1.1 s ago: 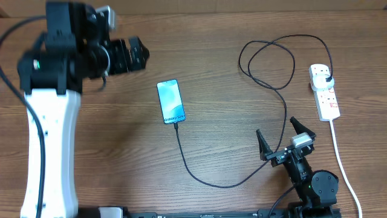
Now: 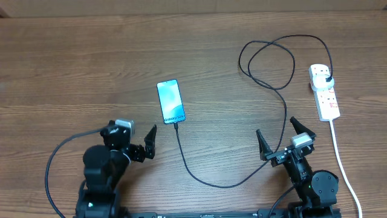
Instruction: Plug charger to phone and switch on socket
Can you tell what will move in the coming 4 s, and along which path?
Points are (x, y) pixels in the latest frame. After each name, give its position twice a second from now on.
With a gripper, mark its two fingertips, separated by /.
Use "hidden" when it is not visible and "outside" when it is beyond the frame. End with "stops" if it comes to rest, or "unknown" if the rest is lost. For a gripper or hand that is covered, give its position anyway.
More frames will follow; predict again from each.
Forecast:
robot's left gripper: (125, 120)/(154, 127) (120, 124)/(150, 130) (120, 128)/(150, 134) (116, 125)/(148, 131) stops

